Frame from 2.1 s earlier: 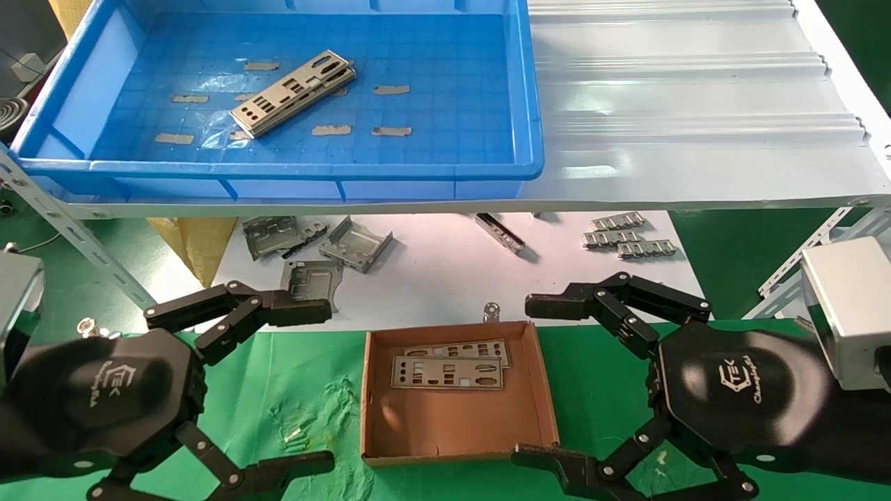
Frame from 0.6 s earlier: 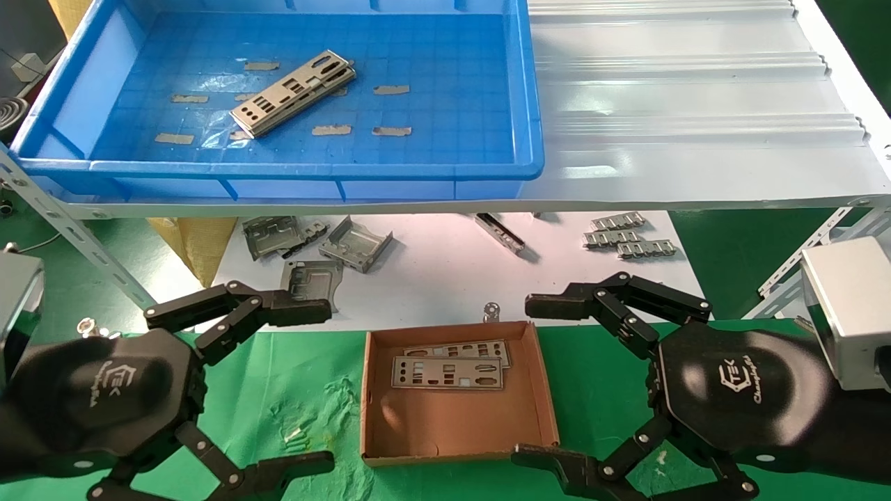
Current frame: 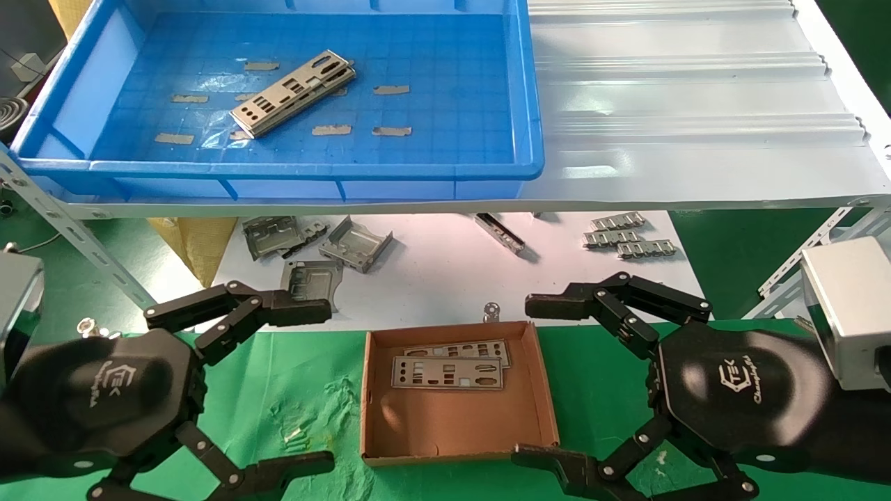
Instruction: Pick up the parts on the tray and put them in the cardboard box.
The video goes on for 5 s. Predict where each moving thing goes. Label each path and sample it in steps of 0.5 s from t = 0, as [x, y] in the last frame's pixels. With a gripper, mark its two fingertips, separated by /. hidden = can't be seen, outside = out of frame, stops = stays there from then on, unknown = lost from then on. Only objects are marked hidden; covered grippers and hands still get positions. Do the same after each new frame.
robot's left gripper: [322, 447]/[322, 326] [322, 447]/[322, 326] [322, 447]/[322, 326] [322, 447]/[322, 326] [322, 447]/[322, 326] [329, 355]/[318, 255] [326, 128]/[293, 75] [326, 80]/[284, 43] [330, 80]/[285, 52] [333, 82]/[291, 55] [331, 77]/[301, 58]
robot's right gripper: [522, 462]/[525, 311] [520, 458]/[523, 313] [508, 436]/[512, 327] [497, 401]/[499, 352] [495, 382]/[496, 370] [495, 380]/[495, 372] [495, 380]/[495, 372] [495, 380]/[495, 372] [495, 384]/[496, 367] [499, 410]/[502, 345] [512, 445]/[516, 321]

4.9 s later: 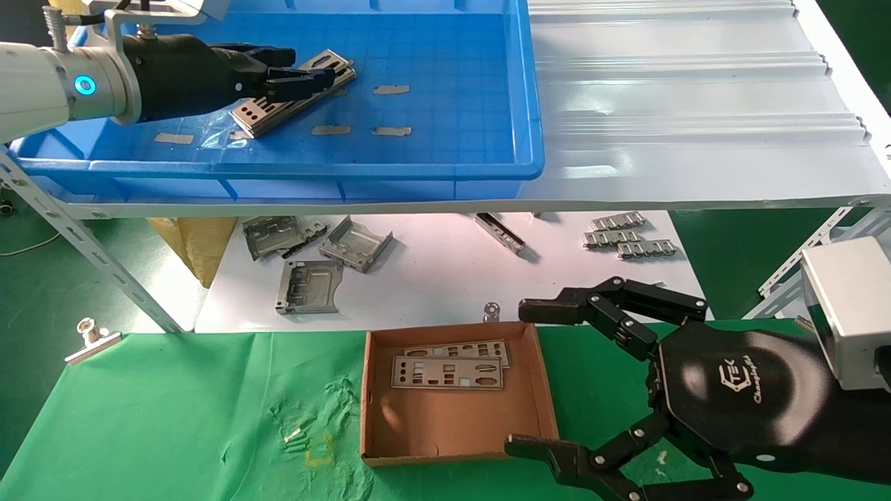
metal I/O shield plate: [291, 92] [287, 79] [303, 60] [356, 109] [388, 234] [380, 338] [425, 370] [483, 367] [500, 388] stops
robot's left gripper: [332, 77]/[299, 56] [327, 66]/[308, 54] [331, 14]/[313, 1] [415, 122]/[406, 99] [449, 322]/[448, 292] [480, 383]/[480, 353] [542, 395]/[544, 365] [561, 387]/[562, 360] [541, 385]/[540, 353] [537, 386]/[531, 331] [528, 390]/[518, 315]
robot's right gripper: [509, 439]/[514, 325] [520, 459]/[524, 313] stops

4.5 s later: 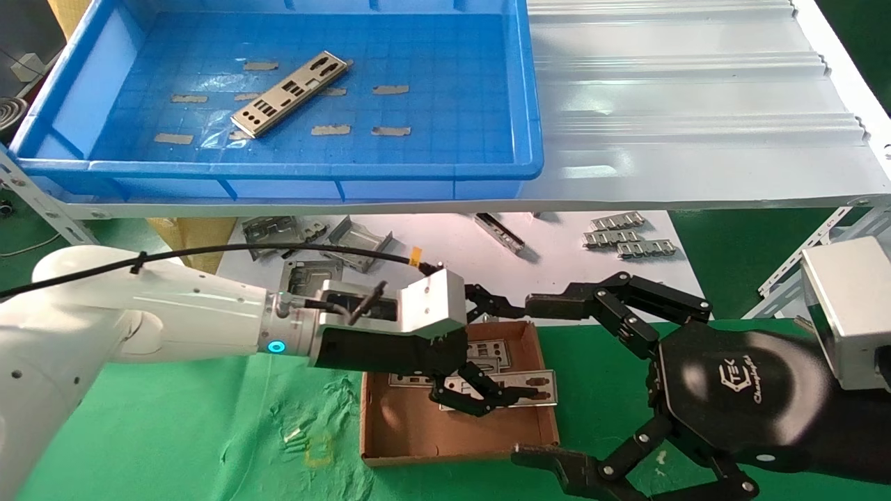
robot's left gripper: [537, 386]/[531, 331] [528, 390]/[518, 315] [512, 384]/[500, 306] [466, 371]/[452, 291] [409, 375]/[398, 287] [351, 409]/[346, 304] [318, 456]/[318, 331] [320, 450]/[320, 327] stops

